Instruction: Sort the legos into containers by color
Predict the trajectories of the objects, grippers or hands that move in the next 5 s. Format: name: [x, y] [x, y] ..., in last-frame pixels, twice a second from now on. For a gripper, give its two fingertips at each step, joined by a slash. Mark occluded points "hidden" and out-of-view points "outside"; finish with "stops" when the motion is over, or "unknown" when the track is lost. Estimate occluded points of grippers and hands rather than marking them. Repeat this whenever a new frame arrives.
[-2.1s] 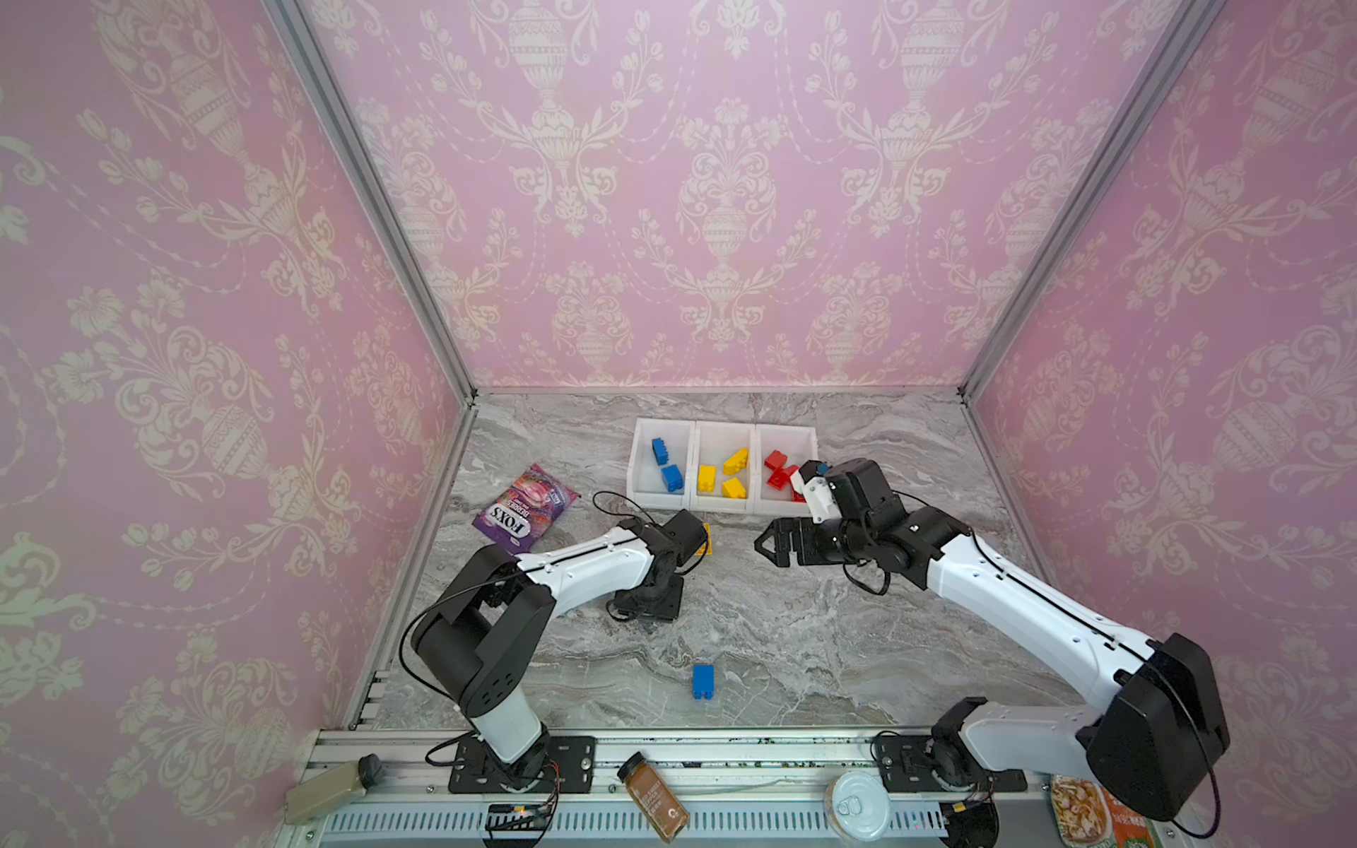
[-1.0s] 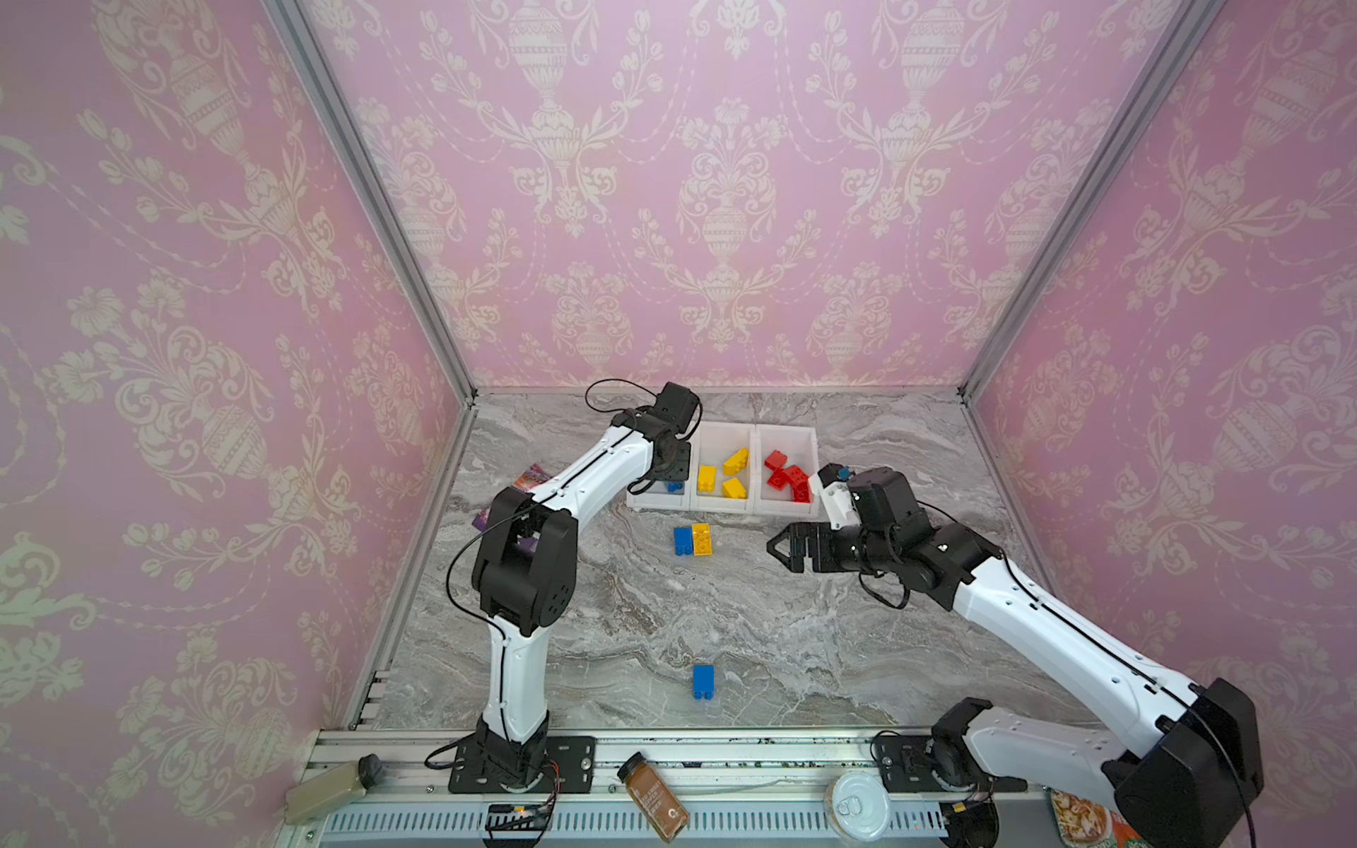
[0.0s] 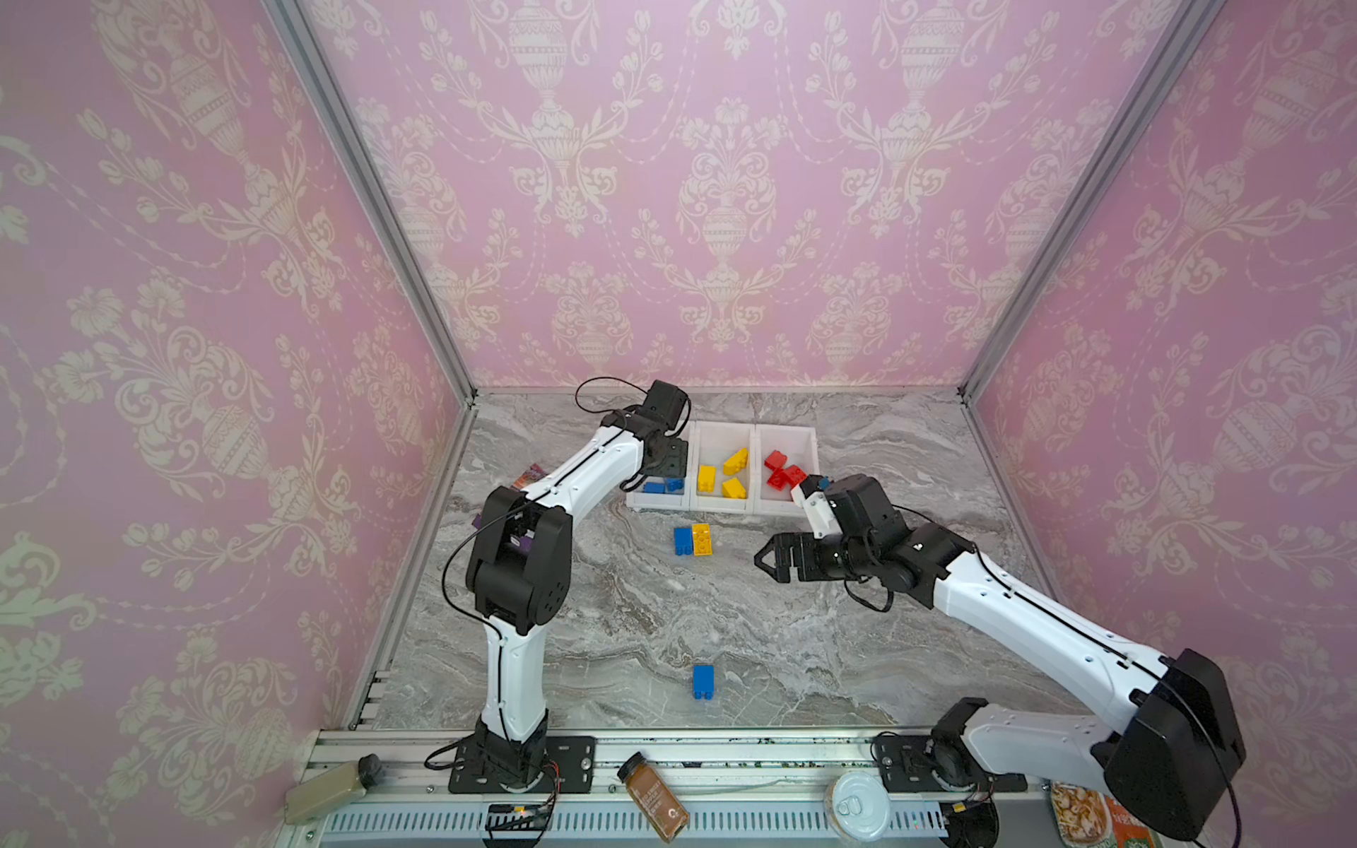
blue lego brick: [704, 681] [704, 681] [704, 681] hidden hidden hidden hidden hidden hidden hidden [647, 481]
robot's left gripper: [633, 461]/[674, 464] [619, 476]/[666, 471] [597, 501]/[648, 492] [585, 514]/[635, 501] [585, 521]/[633, 507] [585, 520]/[633, 506] [584, 521]/[633, 507] [585, 524]/[633, 509] [587, 539]/[634, 523] [590, 554]/[634, 533] [590, 551]/[634, 530]
robot's right gripper: [755, 560]/[800, 558] [724, 607]/[770, 588] [697, 665]/[747, 637] [682, 690]/[726, 665] [687, 690]/[719, 673] [693, 685]/[715, 673] [698, 680]/[715, 671] [705, 615]/[722, 608] [689, 497]/[705, 492] [667, 455]/[681, 451] [657, 455]/[674, 451]

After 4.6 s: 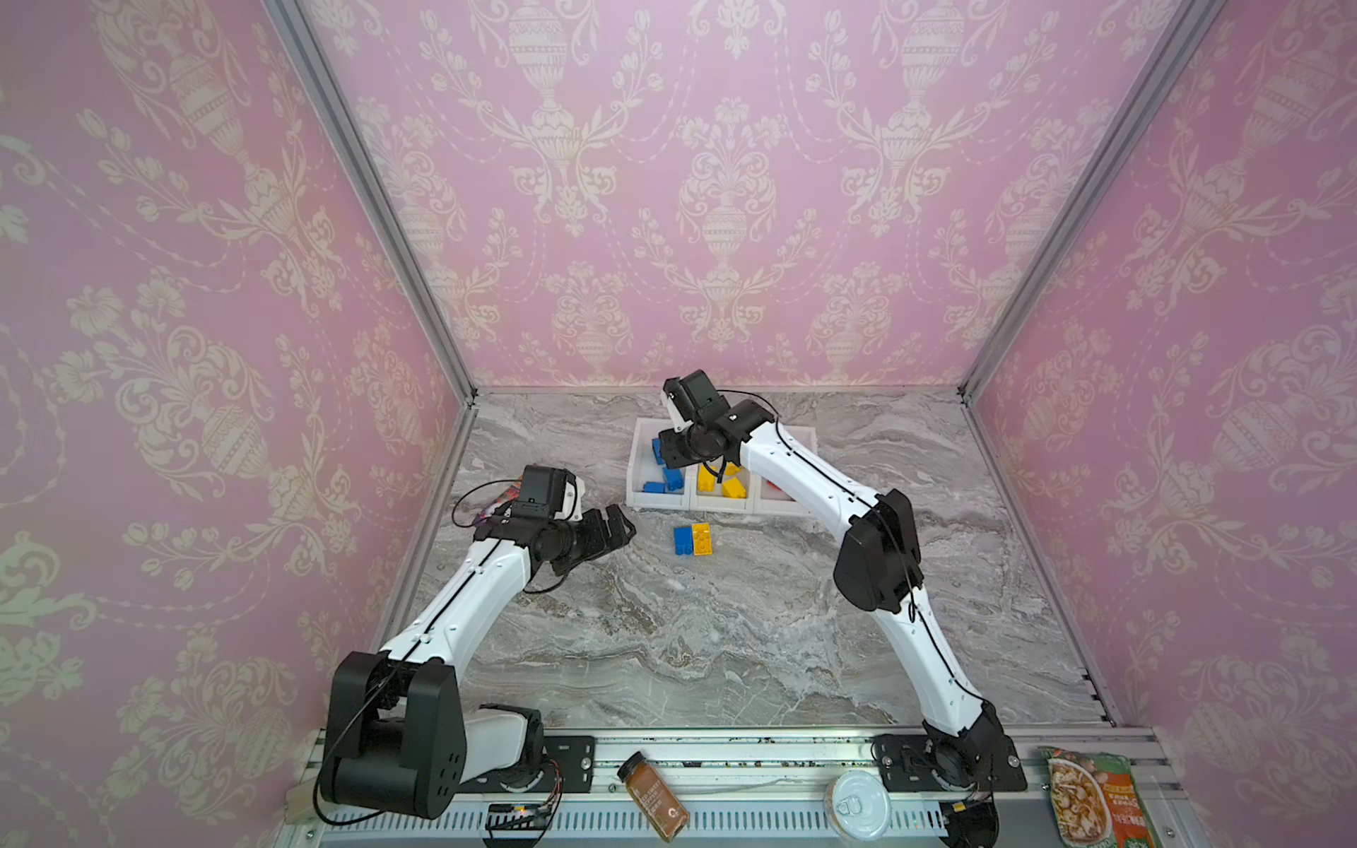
robot's left gripper: [590, 552]/[634, 531] [590, 551]/[634, 530] [587, 553]/[632, 532] [614, 540]/[663, 528] [642, 533]/[687, 528] [657, 536]/[696, 535] [657, 535]/[694, 535] [656, 538]/[691, 539] [658, 540]/[685, 541] [663, 543]/[680, 544] [660, 531]/[677, 532]
robot's right gripper: [663, 452]/[678, 449] [654, 455]/[676, 450] [656, 462]/[683, 455] [679, 469]/[722, 459] [730, 513]/[777, 508] [758, 542]/[804, 541] stops

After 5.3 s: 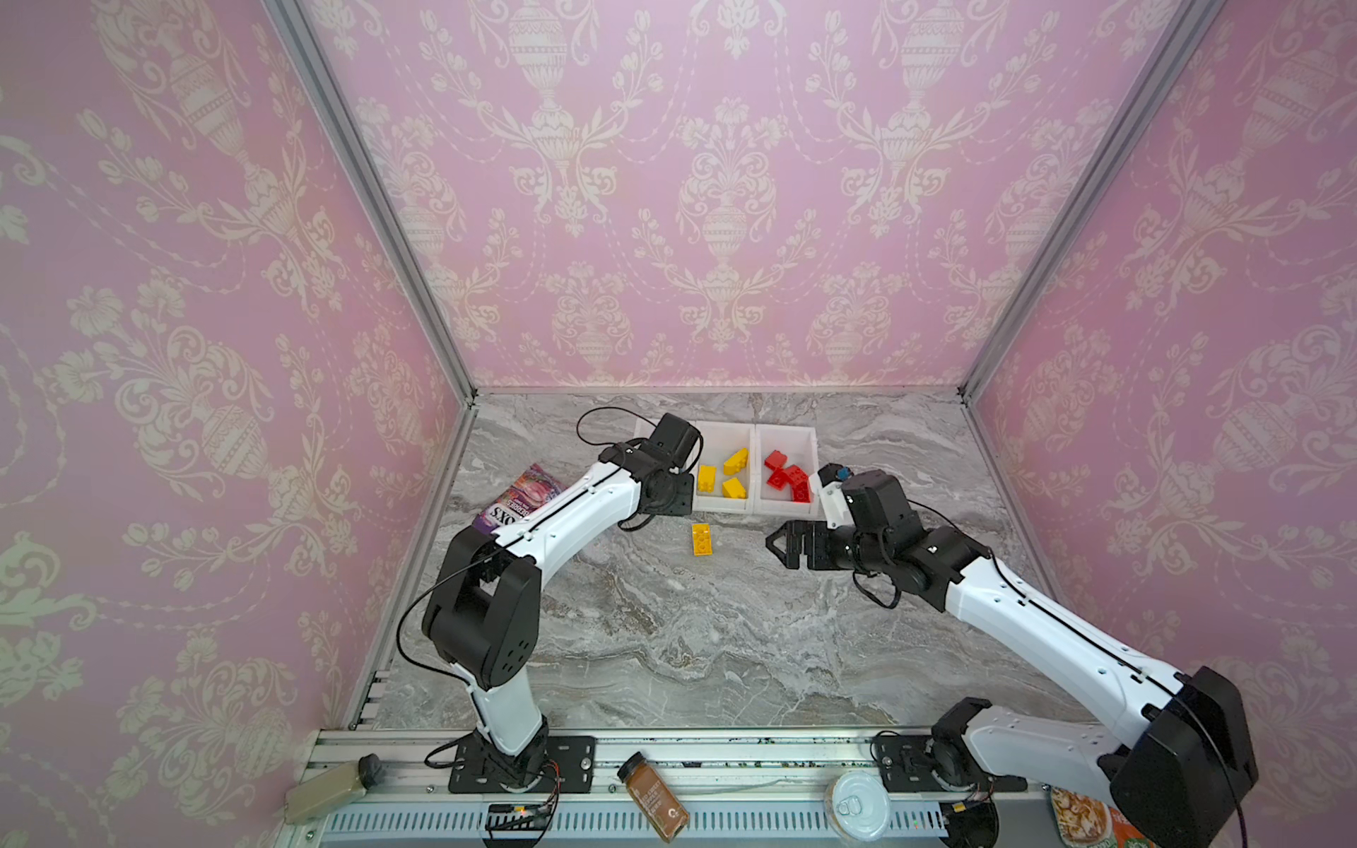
robot's left gripper: [659, 500]/[677, 501] [651, 438]/[668, 438] [661, 445]/[677, 447] [656, 443]/[683, 446] [642, 453]/[683, 454] [617, 492]/[663, 481] [594, 524]/[639, 509] stops
robot's right gripper: [768, 542]/[813, 543] [766, 542]/[810, 544] [765, 540]/[809, 543] [763, 543]/[806, 545] [750, 547]/[794, 547] [726, 548]/[773, 543] [687, 538]/[735, 526] [682, 538]/[722, 524] [687, 544]/[719, 532] stops

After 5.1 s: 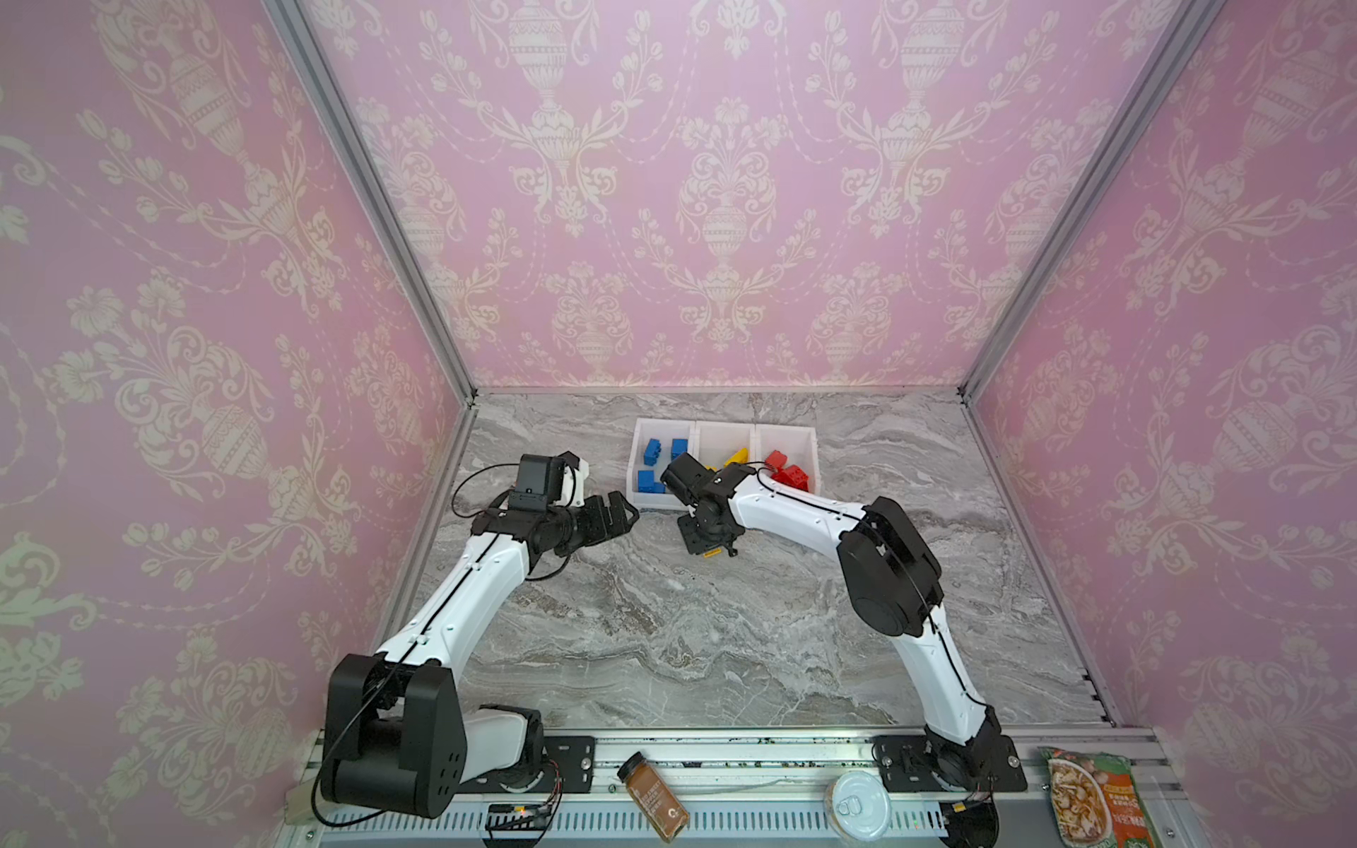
yellow lego brick: [710, 543] hidden hidden hidden [721, 471] hidden [721, 464] stops
robot's left gripper: [594, 532]/[637, 515] [594, 532]/[637, 515] [594, 532]/[637, 515] [594, 533]/[637, 516] [594, 536]/[637, 519] [582, 531]/[628, 516] [551, 499]/[603, 490] [533, 499]/[588, 498] [522, 509]/[575, 505] stops
robot's right gripper: [698, 542]/[713, 536] [703, 514]/[719, 509] [710, 466]/[726, 462] [714, 463]/[729, 459] [704, 464]/[738, 456] [713, 467]/[760, 455] [753, 481]/[802, 463] [846, 505]/[899, 501] [871, 507]/[924, 507] [861, 502]/[913, 499] [852, 510]/[901, 505]

